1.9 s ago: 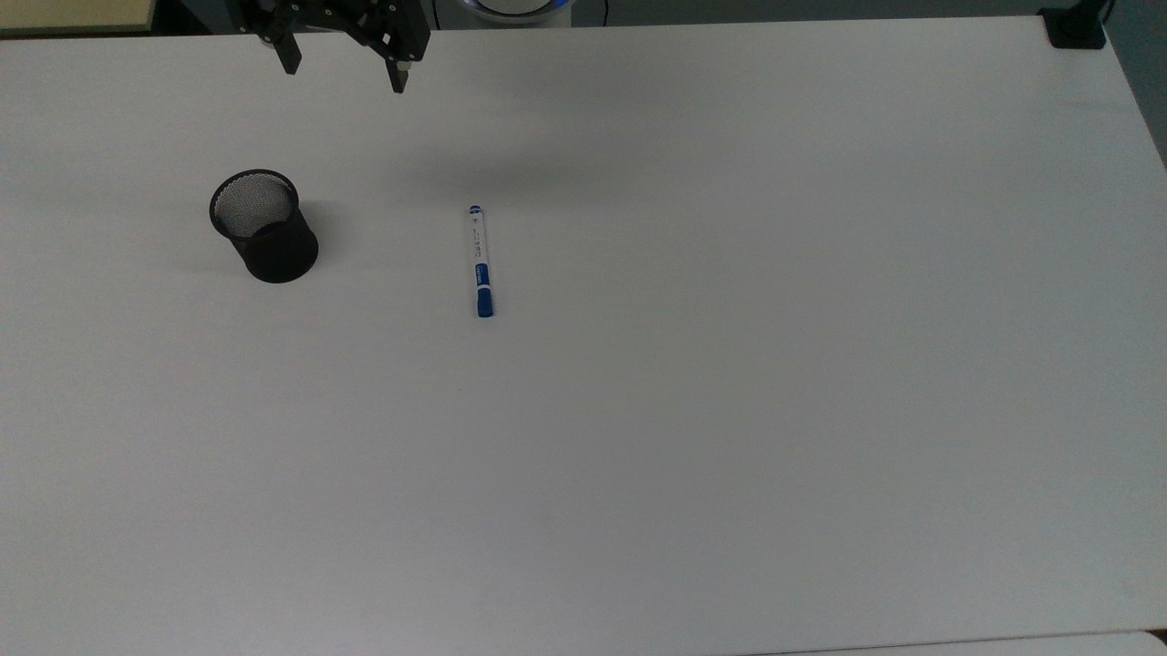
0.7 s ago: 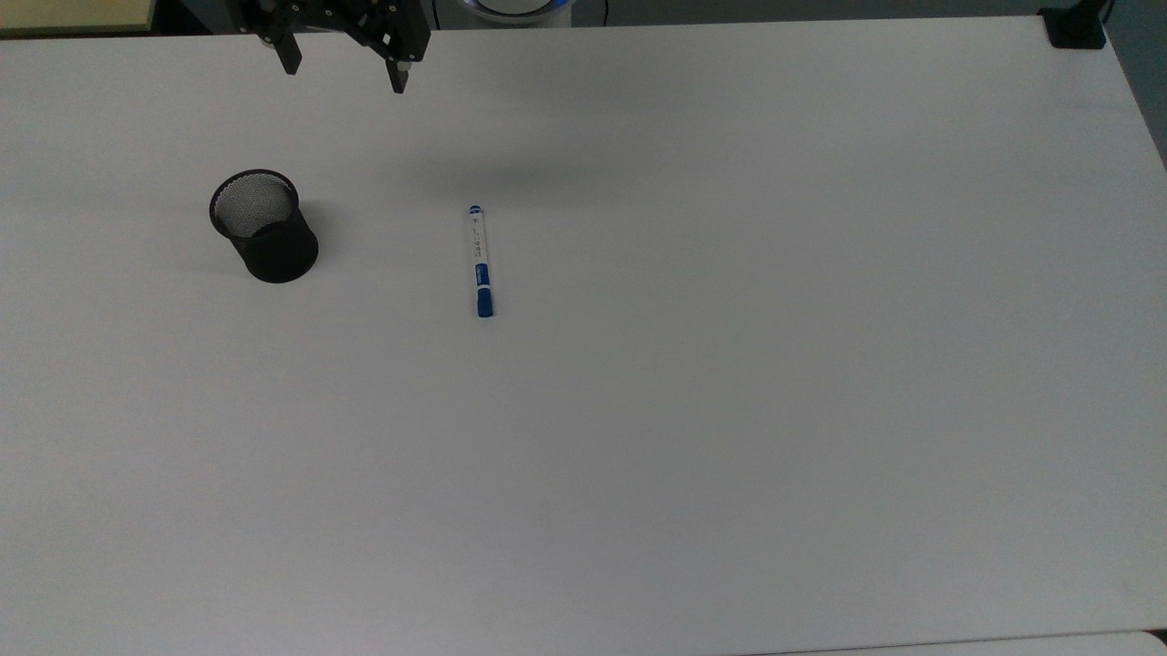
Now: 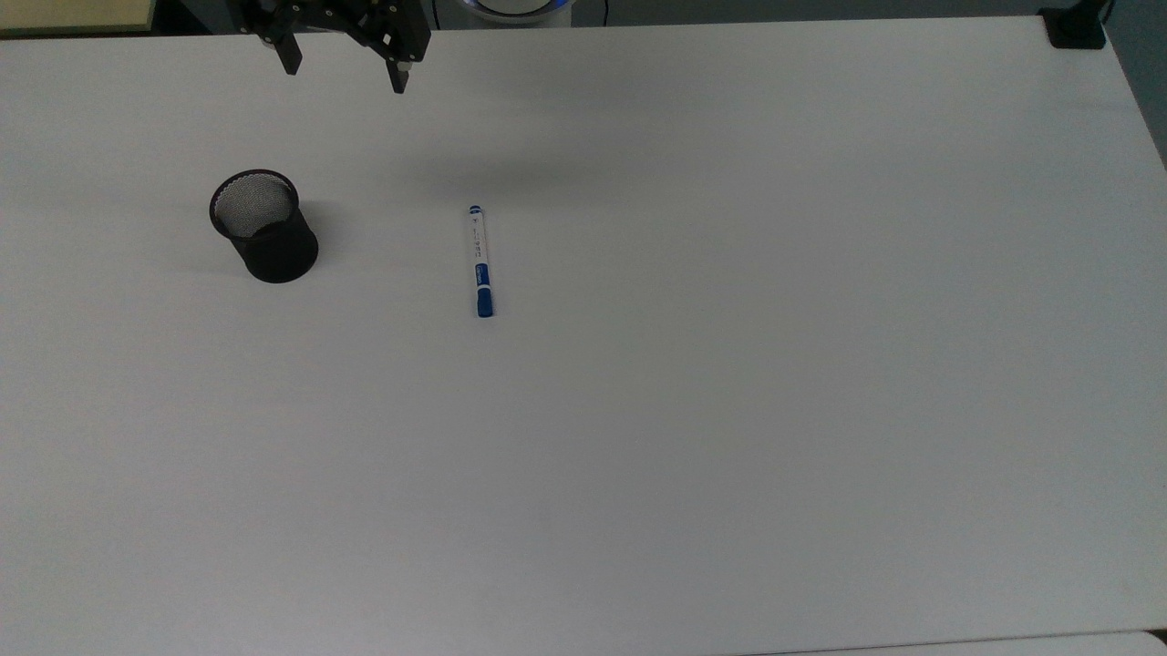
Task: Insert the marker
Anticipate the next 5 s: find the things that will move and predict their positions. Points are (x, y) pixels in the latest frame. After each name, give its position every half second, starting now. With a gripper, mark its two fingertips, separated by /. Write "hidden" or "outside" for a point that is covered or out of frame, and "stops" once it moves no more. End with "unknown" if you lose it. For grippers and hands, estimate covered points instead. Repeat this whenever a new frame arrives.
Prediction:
gripper: (299, 68)/(396, 84) (305, 71)/(401, 86) (306, 74)/(403, 86) (326, 88)/(421, 94) (333, 87)/(427, 86) (338, 152)/(428, 149) (379, 240)/(465, 238) (419, 263)/(499, 259) (443, 272)/(504, 267) (445, 291)/(502, 288) (452, 293)/(498, 292)

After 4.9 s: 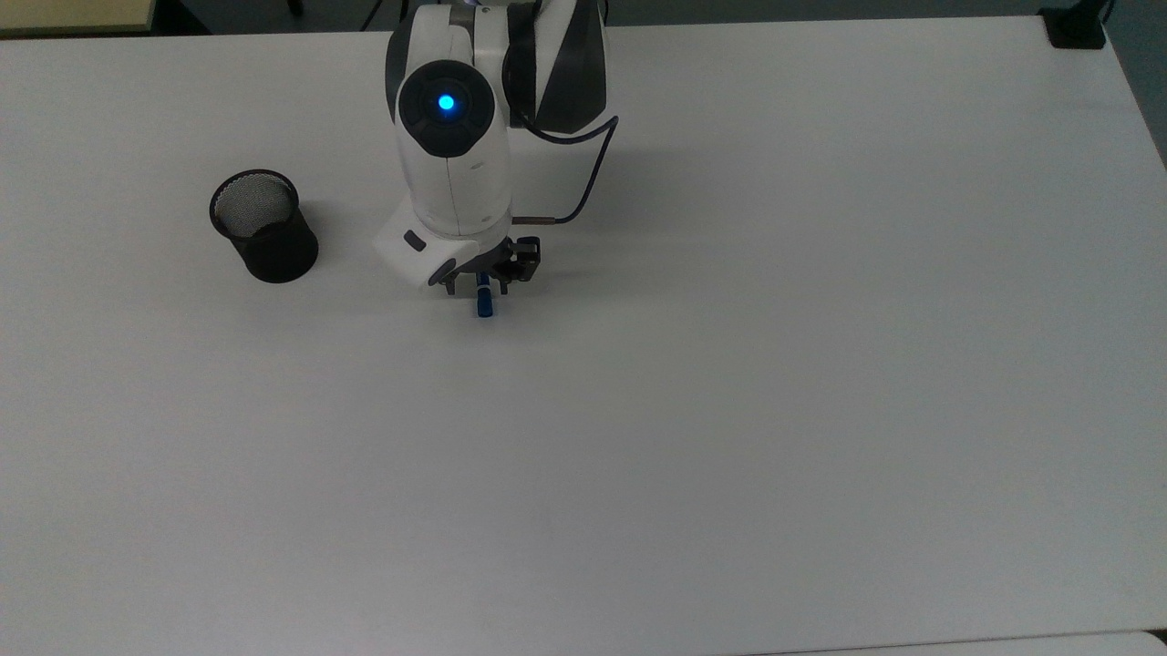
blue and white marker: (480, 261) (480, 261) (481, 261) (482, 264) (434, 245) (327, 191) (211, 132) (192, 185) (202, 210) (208, 220) (211, 220)
gripper: (450, 292)/(499, 291) (462, 301)/(507, 300) (476, 304)/(495, 304) (477, 305)/(492, 305) (444, 299)/(460, 299) (312, 232)/(331, 234) (186, 162)/(205, 165) (169, 221)/(187, 224) (176, 237)/(194, 241) (188, 253)/(205, 256) (177, 244)/(194, 249)

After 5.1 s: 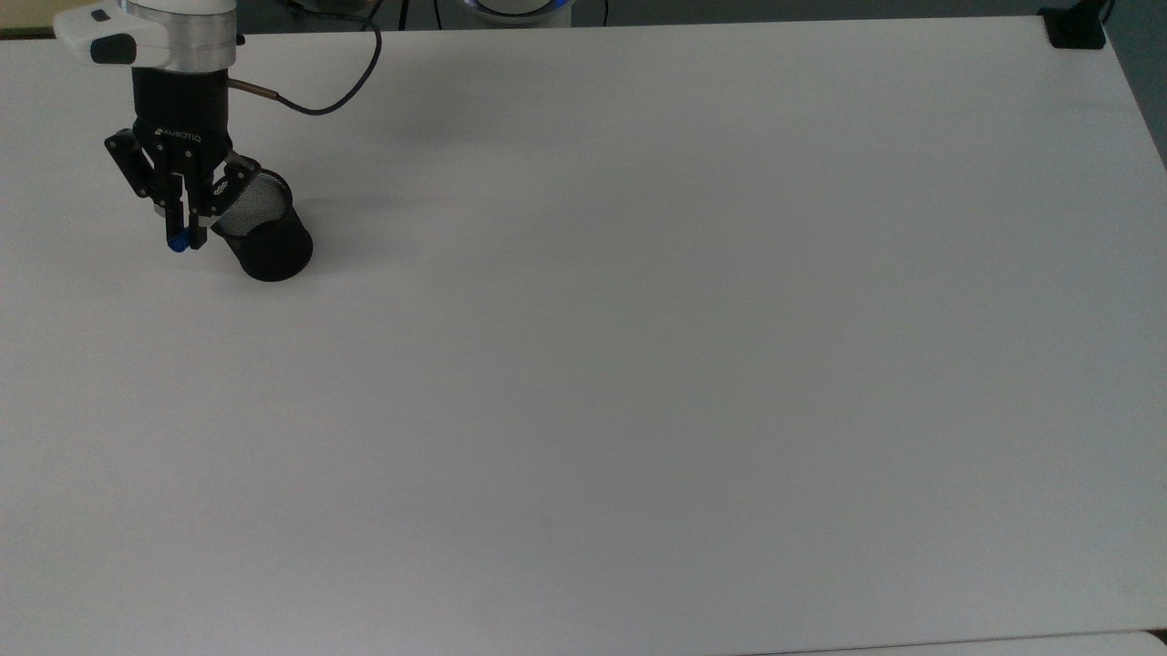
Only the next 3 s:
blue and white marker: (211, 220) (225, 220) (261, 219) stops
gripper: (177, 243)/(195, 247) (184, 238)/(208, 244) (162, 222)/(242, 241) (210, 177)/(297, 189) (333, 105)/(425, 111) (329, 90)/(426, 98) (315, 96)/(412, 107)

